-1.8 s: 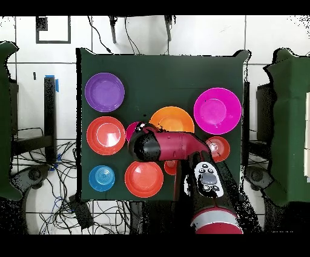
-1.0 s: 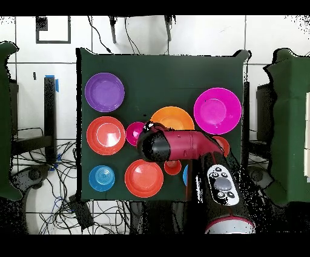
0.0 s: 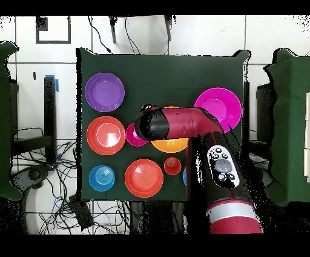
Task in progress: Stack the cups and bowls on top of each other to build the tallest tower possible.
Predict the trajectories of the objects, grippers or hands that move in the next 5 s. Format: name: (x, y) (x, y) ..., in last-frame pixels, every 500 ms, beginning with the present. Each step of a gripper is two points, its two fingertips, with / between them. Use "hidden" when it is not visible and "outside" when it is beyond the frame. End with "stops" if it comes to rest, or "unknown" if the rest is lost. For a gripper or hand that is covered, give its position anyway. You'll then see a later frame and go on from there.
gripper: (153, 109)/(162, 112) (153, 99)/(163, 102) (153, 96)/(162, 99) (154, 95)/(164, 99) (154, 96)/(163, 99) (154, 95)/(163, 98) (149, 91)/(158, 94) (147, 93)/(156, 96) (148, 92)/(157, 95) (151, 88)/(161, 92) (152, 91)/(161, 95)

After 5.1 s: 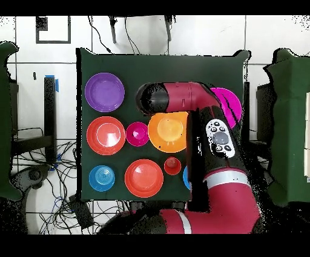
orange bowl: (171, 129) (171, 130) (172, 133) (172, 134) (170, 129) (170, 135) (170, 137) (170, 138) stops
gripper: (151, 92)/(161, 96) (151, 99)/(159, 102) (152, 107)/(161, 110) (156, 107)/(165, 110) (157, 104)/(165, 108) (161, 109)/(170, 113) (167, 114)/(176, 118) (163, 115)/(171, 119) (152, 117)/(159, 123) (161, 118)/(167, 125) (165, 117)/(172, 123)

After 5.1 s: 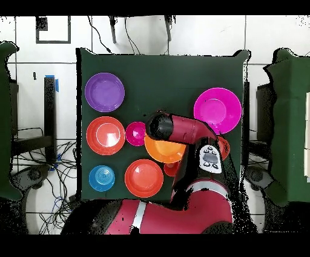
orange bowl: (168, 140) (172, 144) (172, 144) (172, 144) (172, 144) (172, 144) (173, 144) (173, 144) (173, 145) (174, 142) (175, 132)
gripper: (164, 117)/(171, 123) (159, 117)/(166, 123) (162, 116)/(169, 122) (162, 118)/(169, 124) (160, 122)/(167, 128) (160, 125)/(166, 131) (160, 126)/(166, 132) (164, 126)/(166, 128) (164, 126)/(166, 128) (164, 123)/(167, 125) (166, 114)/(169, 116)

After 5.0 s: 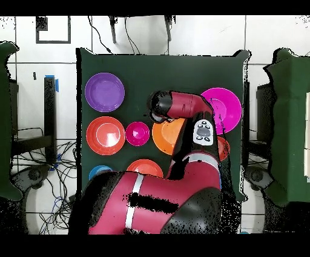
orange bowl: (175, 132) (175, 120) (172, 106) (169, 97) (169, 95) (166, 92) (163, 91) stops
large magenta bowl: (217, 111) (220, 105) (220, 101) stops
gripper: (167, 113)/(169, 115) (165, 101)/(167, 103) (159, 90)/(161, 91) (155, 83)/(157, 85) (154, 81)/(156, 83) (149, 82)/(151, 83) (146, 81)/(149, 83) (141, 80)/(148, 84) (141, 78)/(148, 83) (137, 68)/(145, 74) (138, 65)/(147, 72)

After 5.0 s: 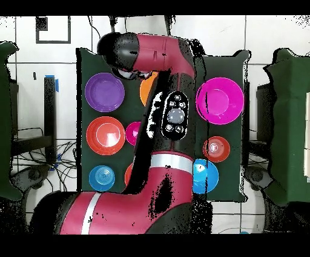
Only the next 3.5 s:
gripper: (139, 67)/(148, 74) (151, 82)/(159, 89) (161, 100)/(168, 107) (158, 112)/(165, 118) (155, 121)/(162, 127) (159, 131)/(166, 137) (159, 138)/(166, 145) (157, 145)/(164, 151)

